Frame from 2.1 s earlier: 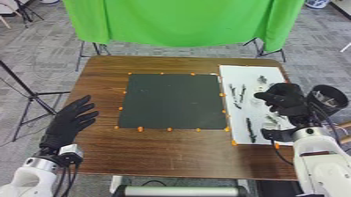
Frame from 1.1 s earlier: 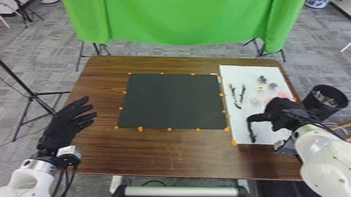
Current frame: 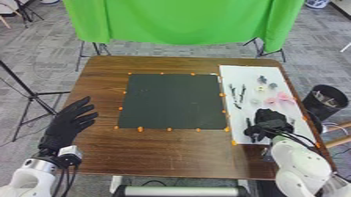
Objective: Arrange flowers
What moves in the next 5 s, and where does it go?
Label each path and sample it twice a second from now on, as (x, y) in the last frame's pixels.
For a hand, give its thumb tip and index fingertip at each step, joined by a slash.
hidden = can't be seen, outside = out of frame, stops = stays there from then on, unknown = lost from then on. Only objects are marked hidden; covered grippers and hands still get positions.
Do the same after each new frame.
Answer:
single green leafy stem: (251, 130) hidden hidden hidden hidden hidden hidden hidden hidden (141, 117) (141, 117)
left hand: (94, 121)/(98, 114) (94, 122)/(98, 114) (94, 122)/(98, 114) (84, 119)/(88, 112) (70, 116)/(75, 108) (68, 113)/(73, 105) (81, 108)/(85, 101) (90, 103)/(95, 96) (92, 103)/(97, 97) (94, 103)/(99, 97) (87, 110)/(91, 103)
right hand: (254, 137)/(245, 132) (249, 139)/(242, 136) (245, 128)/(242, 122) (221, 117)/(218, 111) (191, 107)/(188, 102) (163, 108)/(160, 103) (146, 118)/(143, 114) (142, 118)/(138, 114) (143, 119)/(139, 116) (145, 121)/(140, 117) (185, 108)/(172, 100)

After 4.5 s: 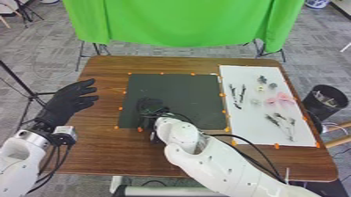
three-branched green sprig: (282, 124) hidden hidden (282, 124) (282, 124) (282, 124) (282, 121) (268, 106) (218, 91) (187, 107) (173, 114)
left hand: (94, 103)/(99, 97) (87, 110)/(91, 103) (80, 116)/(84, 109) (78, 119)/(83, 113) (78, 121)/(83, 114) (78, 121)/(83, 114) (78, 122)/(83, 115) (77, 123)/(82, 116) (78, 124)/(82, 116) (82, 123)/(86, 116) (85, 123)/(90, 115)
right hand: (145, 121)/(140, 117) (185, 108)/(172, 100) (225, 95)/(205, 83) (292, 108)/(270, 97) (300, 132)/(280, 124) (293, 137)/(281, 129) (291, 134)/(284, 126) (278, 121)/(270, 110) (230, 104)/(222, 93) (196, 117)/(190, 111) (179, 122)/(175, 119)

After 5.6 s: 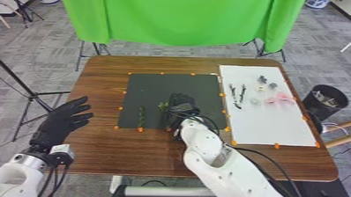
dark green forked stem: (237, 96) (237, 96) hidden hidden hidden (238, 96) (238, 96) (238, 96) (237, 96) hidden (213, 106)
left hand: (89, 121)/(93, 114) (88, 123)/(92, 115) (83, 126)/(88, 119) stops
right hand: (173, 124)/(168, 119) (174, 125)/(167, 118) (219, 93)/(200, 82) (224, 97)/(211, 87) (229, 101)/(221, 93) (234, 106)/(232, 98) (235, 105)/(228, 97) (237, 105)/(224, 95) (231, 106)/(221, 99) (223, 110)/(218, 105) (214, 117)/(209, 113)

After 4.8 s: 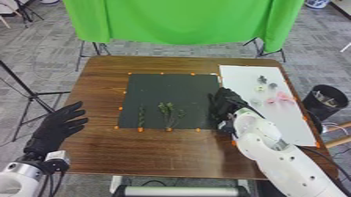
dark green forked stem: (216, 105) (208, 109) (201, 112) (199, 114) (197, 114) (197, 114) (197, 114) (197, 114) hidden hidden hidden
white flower: (256, 102) (256, 102) (256, 102) (256, 102) (256, 102) (256, 102) (256, 102) (256, 102) (222, 98) (179, 93) (145, 90)
left hand: (84, 126)/(88, 119) (84, 126)/(89, 119) (84, 126)/(89, 119) (84, 126)/(88, 119) (84, 126)/(88, 119) (84, 127)/(89, 120) (84, 129)/(88, 122) (83, 129)/(88, 122) (83, 123)/(88, 116) (83, 117)/(88, 110) (84, 111)/(88, 104)
right hand: (217, 115)/(212, 112) (210, 119)/(204, 115) (203, 123)/(197, 119) (201, 125)/(195, 121) (201, 125)/(192, 119) (215, 115)/(198, 106) (250, 111)/(237, 102) (260, 114)/(251, 107) (226, 109)/(219, 102) (183, 102)/(177, 96) (147, 97)/(142, 91)

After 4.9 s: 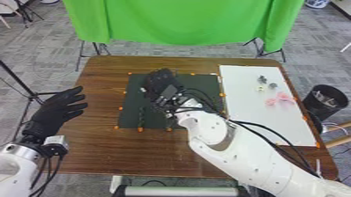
white flower: (145, 90) hidden hidden hidden hidden (133, 121) stops
small pink flower: (270, 102) (270, 102) (270, 102) (270, 102) (270, 102) (270, 102) (271, 102) (270, 102) (264, 102) (232, 94) (199, 86)
left hand: (83, 112)/(88, 105) (87, 110)/(91, 103) (90, 108)/(95, 102) (94, 107)/(98, 100) (88, 113)/(92, 106) (83, 120)/(87, 112) (83, 124)/(87, 117) stops
right hand: (148, 96)/(144, 90) (144, 103)/(137, 96) (139, 111)/(130, 102) (135, 118)/(123, 108) (172, 105)/(157, 96) (219, 97)/(203, 88) (274, 106)/(261, 98) (277, 114)/(268, 106) (269, 111)/(263, 105) (237, 102)/(231, 96) (205, 93)/(200, 88)

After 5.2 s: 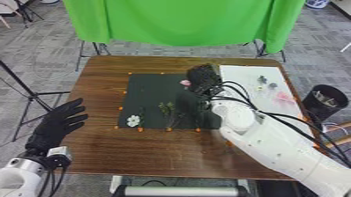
small pink flower: (186, 83) (163, 88) (141, 94) (141, 96) stops
large pink flower: (285, 98) (285, 98) (285, 98) (285, 98) (285, 98) (285, 98) (285, 98) (285, 98) (285, 98) hidden (201, 71)
left hand: (84, 123)/(88, 116) (86, 121)/(90, 114) (88, 119)/(92, 112) (89, 118)/(93, 111) (88, 119)/(92, 112) (86, 122)/(90, 115) (84, 124)/(88, 117) stops
right hand: (192, 90)/(187, 85) (169, 93)/(162, 86) (145, 96)/(138, 88) (147, 97)/(139, 87) (174, 98)/(165, 89) (219, 98)/(208, 92) (264, 99)/(251, 95) (282, 104)/(270, 100) (282, 108)/(274, 102) (265, 98)/(260, 90) (203, 79)/(199, 73)

